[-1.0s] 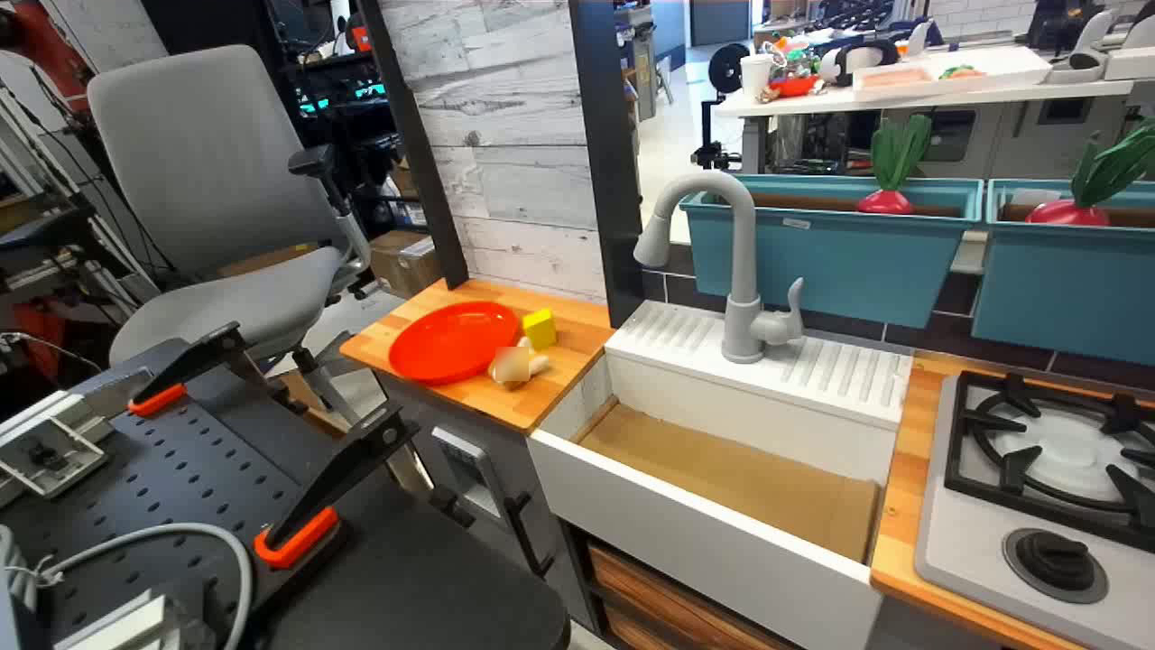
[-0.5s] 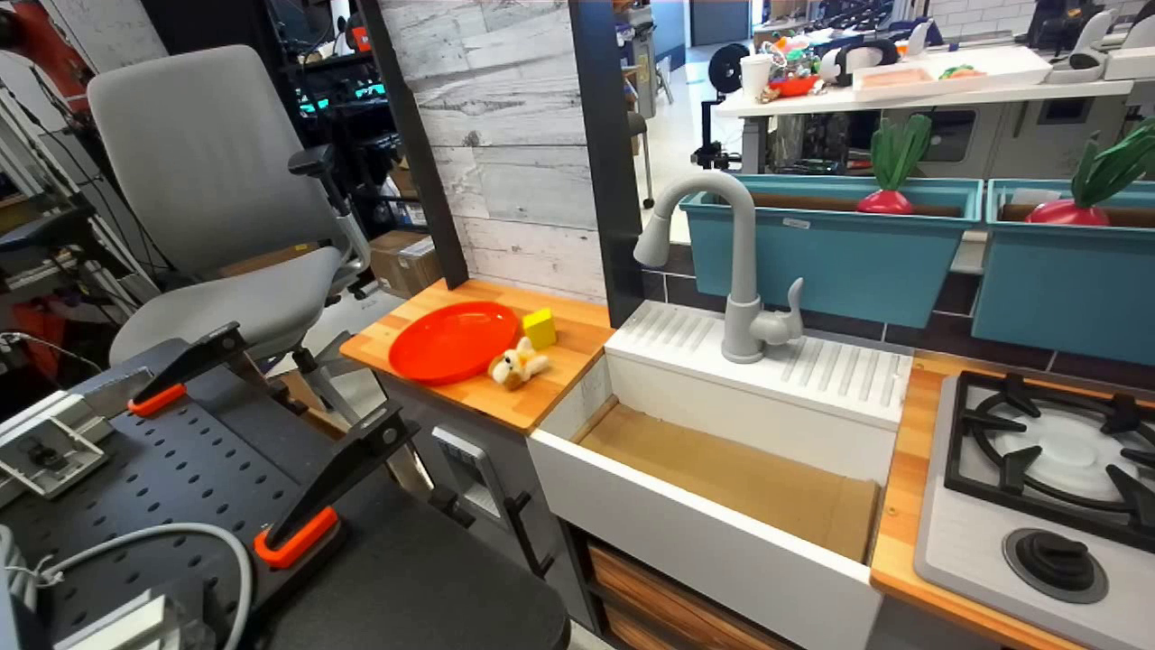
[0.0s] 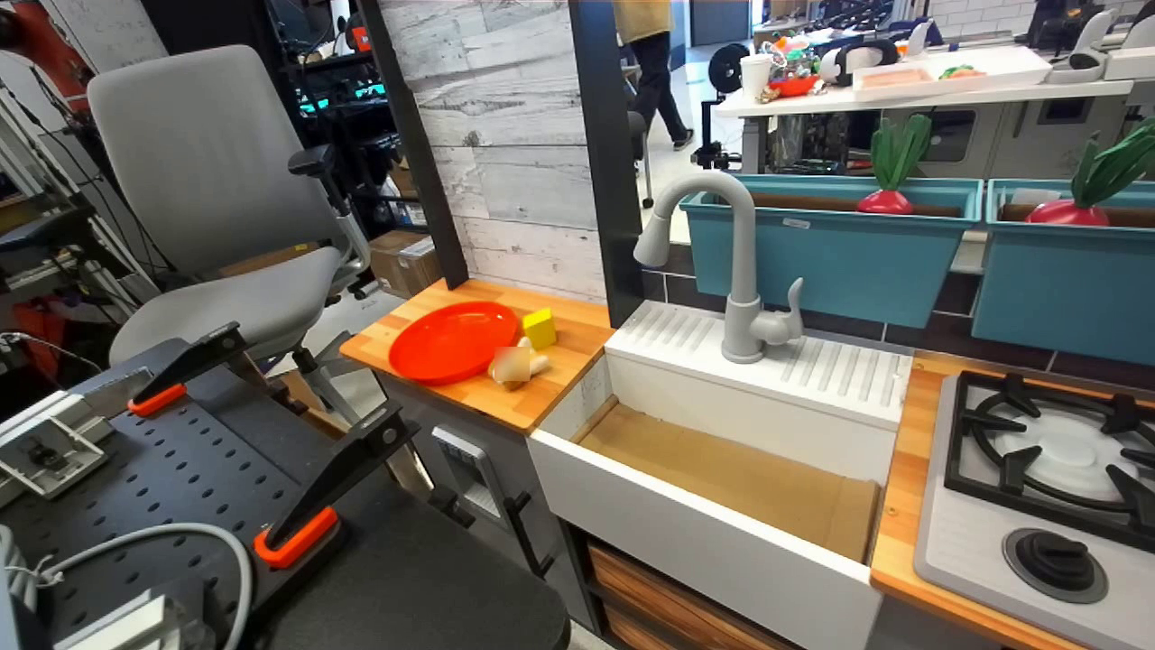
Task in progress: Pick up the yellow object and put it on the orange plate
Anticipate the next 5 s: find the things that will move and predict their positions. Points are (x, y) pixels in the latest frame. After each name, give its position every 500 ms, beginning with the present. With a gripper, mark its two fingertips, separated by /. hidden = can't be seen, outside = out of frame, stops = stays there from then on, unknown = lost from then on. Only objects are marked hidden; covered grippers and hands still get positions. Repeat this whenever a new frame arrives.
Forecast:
gripper: outside outside outside outside (460, 150)/(424, 132) (498, 197)/(462, 175) (509, 241)/(478, 212) (534, 297)/(506, 265) (546, 326)/(521, 293) (552, 337)/(534, 312) (555, 327)/(547, 316)

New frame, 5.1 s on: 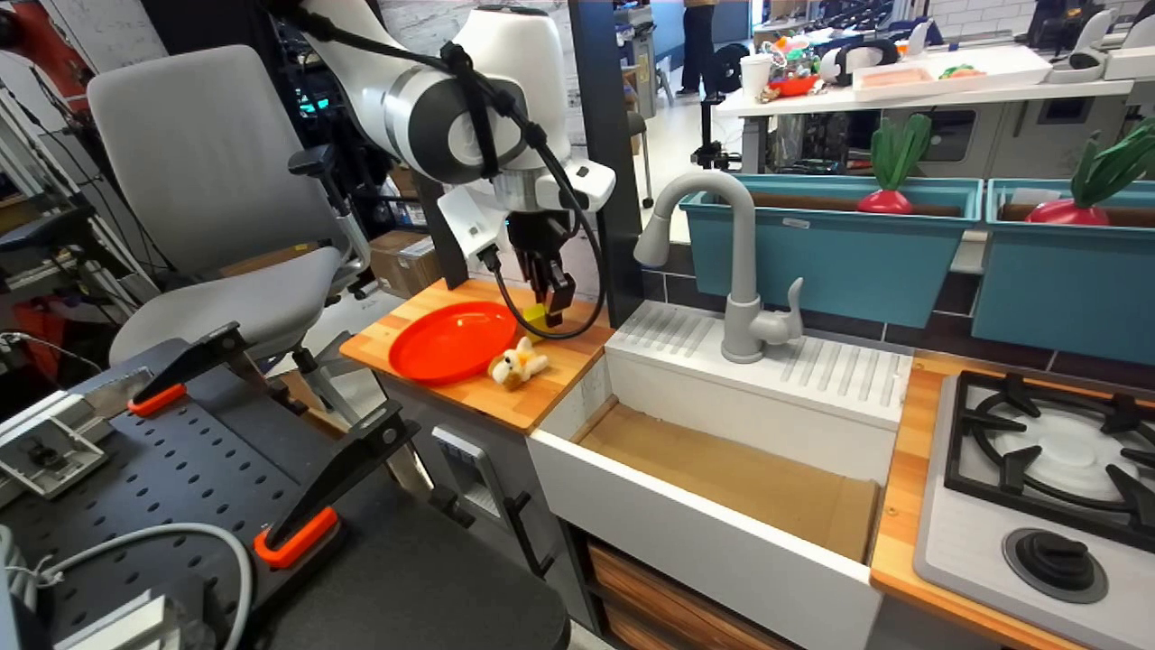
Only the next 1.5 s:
yellow block: (538, 321) (501, 298) (466, 303) (452, 332)
gripper: (554, 325)/(545, 314) (516, 297)/(506, 287) (482, 303)/(472, 294) (464, 343)/(454, 333)

